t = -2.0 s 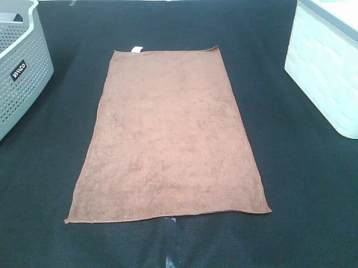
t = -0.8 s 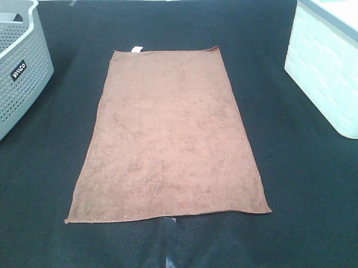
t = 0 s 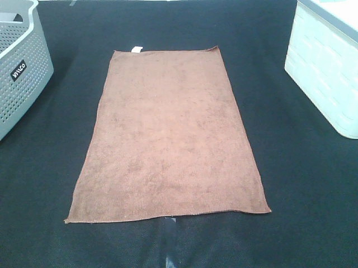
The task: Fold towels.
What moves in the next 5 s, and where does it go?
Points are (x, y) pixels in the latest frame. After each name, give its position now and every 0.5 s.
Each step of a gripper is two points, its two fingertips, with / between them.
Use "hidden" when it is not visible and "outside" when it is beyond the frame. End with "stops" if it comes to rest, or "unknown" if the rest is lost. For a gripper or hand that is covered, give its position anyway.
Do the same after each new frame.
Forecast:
left gripper: outside outside outside outside outside outside (29, 142)/(6, 167) (69, 173)/(38, 196) (88, 179)/(61, 202) (111, 176)/(85, 194) (116, 179)/(96, 192)
right gripper: outside outside outside outside outside outside outside (299, 178)/(341, 189) (273, 178)/(310, 192) (254, 180)/(285, 194) (246, 181)/(269, 193)

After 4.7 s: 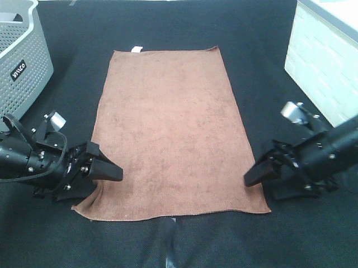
brown towel: (170, 141) (170, 140) (170, 140) (168, 151) (166, 169) (164, 166) (163, 133) (163, 117) (163, 112) (162, 107) (162, 107)
left gripper: (123, 175)/(96, 190) (111, 183)/(95, 193) (99, 190)/(95, 196) (82, 203)/(79, 209) (64, 229)/(60, 236) (64, 214)/(60, 221) (89, 130)/(86, 134) (107, 81)/(102, 84) (114, 69)/(103, 75) (120, 57)/(103, 65) (116, 75)/(93, 84)
right gripper: (245, 181)/(274, 195) (248, 181)/(264, 191) (250, 181)/(255, 187) (261, 204)/(264, 210) (270, 225)/(274, 233) (266, 202)/(270, 209) (245, 112)/(248, 116) (230, 72)/(235, 75) (223, 67)/(231, 71) (216, 63)/(228, 67) (219, 78)/(237, 84)

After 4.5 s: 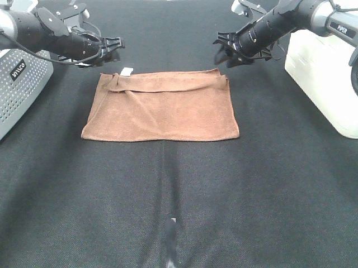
brown towel: (162, 107) (162, 107) (162, 107) (162, 107) (162, 107) (162, 107) (162, 111) (161, 121) (160, 132) (159, 121) (155, 113)
left gripper: (121, 56)/(103, 64) (116, 77)/(92, 85) (111, 97)/(81, 106) (106, 116)/(71, 126) (109, 116)/(76, 127) (111, 117)/(81, 128) (108, 128)/(85, 133) (94, 141)/(80, 146) (80, 155)/(75, 159) (82, 127)/(78, 131) (83, 107)/(80, 110)
right gripper: (215, 63)/(228, 66) (220, 79)/(238, 85) (224, 96)/(249, 103) (228, 112)/(258, 121) (226, 115)/(255, 122) (226, 118)/(251, 124) (229, 126)/(240, 130) (234, 138)/(242, 142) (240, 151)/(243, 155) (236, 122)/(239, 125) (227, 105)/(230, 108)

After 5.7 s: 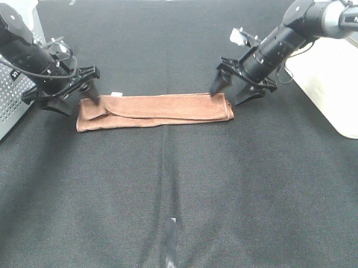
brown towel: (154, 111) (154, 111) (157, 111) (141, 105) (135, 97) (147, 99) (162, 103) (166, 104) (166, 104) (168, 103) (169, 104)
left gripper: (98, 102)/(70, 114) (103, 106)/(69, 119) (104, 114)/(84, 116) (83, 90)/(78, 93) (92, 59)/(88, 61) (132, 50)/(117, 59) (176, 44)/(149, 61) (165, 36)/(136, 53) (134, 25)/(105, 42) (121, 21)/(93, 37) (119, 26)/(91, 41)
right gripper: (211, 94)/(236, 104) (213, 89)/(243, 98) (213, 88)/(244, 97) (213, 89)/(244, 98) (213, 89)/(244, 98) (213, 82)/(243, 93) (212, 74)/(242, 87) (184, 66)/(214, 83) (146, 58)/(175, 78) (153, 81)/(181, 100) (169, 95)/(199, 110)

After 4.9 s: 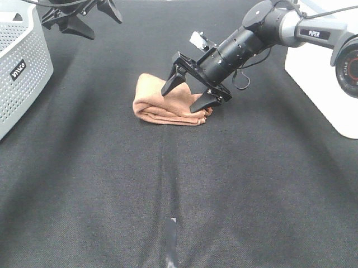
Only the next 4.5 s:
left gripper: (121, 22)/(93, 39) (114, 35)/(85, 46) outside outside outside outside outside outside outside outside
right gripper: (162, 94)/(191, 111) (188, 93)/(220, 104) (208, 62)/(246, 68) (260, 76)/(308, 76) (291, 85)/(346, 82) outside outside outside outside outside

